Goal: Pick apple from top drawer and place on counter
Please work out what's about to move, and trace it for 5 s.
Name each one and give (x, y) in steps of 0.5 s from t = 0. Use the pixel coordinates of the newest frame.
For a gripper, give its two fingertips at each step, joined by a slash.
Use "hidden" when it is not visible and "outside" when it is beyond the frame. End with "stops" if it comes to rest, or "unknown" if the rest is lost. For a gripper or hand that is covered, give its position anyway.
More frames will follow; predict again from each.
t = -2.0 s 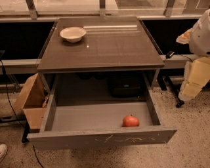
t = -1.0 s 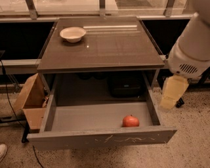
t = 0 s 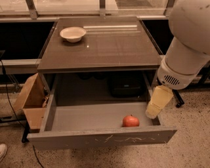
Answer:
robot gripper: (151, 116)/(167, 69) (144, 120)/(163, 76) (133, 124)/(157, 86) (125, 124)/(152, 94) (118, 122)/(150, 101) (114, 121)/(148, 106) (112, 118)/(148, 111) (112, 119)/(148, 116) (115, 123)/(146, 121) (119, 125)/(145, 124) (122, 125)/(144, 124)

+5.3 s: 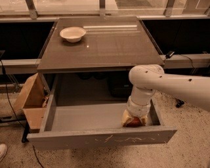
red apple: (134, 122) (135, 118) (135, 114) (134, 108) (136, 99) (137, 90) (141, 77) (138, 71) (130, 58) (121, 47) (116, 46)
robot gripper: (124, 125)/(144, 124) (126, 121)/(145, 122) (126, 118)/(143, 118) (127, 114)/(140, 111) (129, 106)/(138, 100) (131, 98)/(136, 90) (134, 87)/(138, 77) (130, 81)/(134, 71) (122, 68)/(126, 58) (114, 58)/(118, 47) (109, 57)/(113, 46)

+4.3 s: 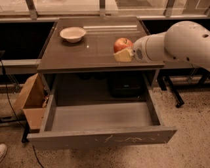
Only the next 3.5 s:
red apple: (123, 47) (117, 47) (112, 46) (107, 45) (106, 43) (105, 40) (105, 42) (104, 44)
robot gripper: (116, 58)/(120, 47) (111, 57)/(115, 47) (106, 57)/(110, 46) (102, 55)/(106, 45) (101, 52)/(105, 42) (100, 50)/(104, 40) (96, 50)/(105, 37) (93, 52)/(107, 35)

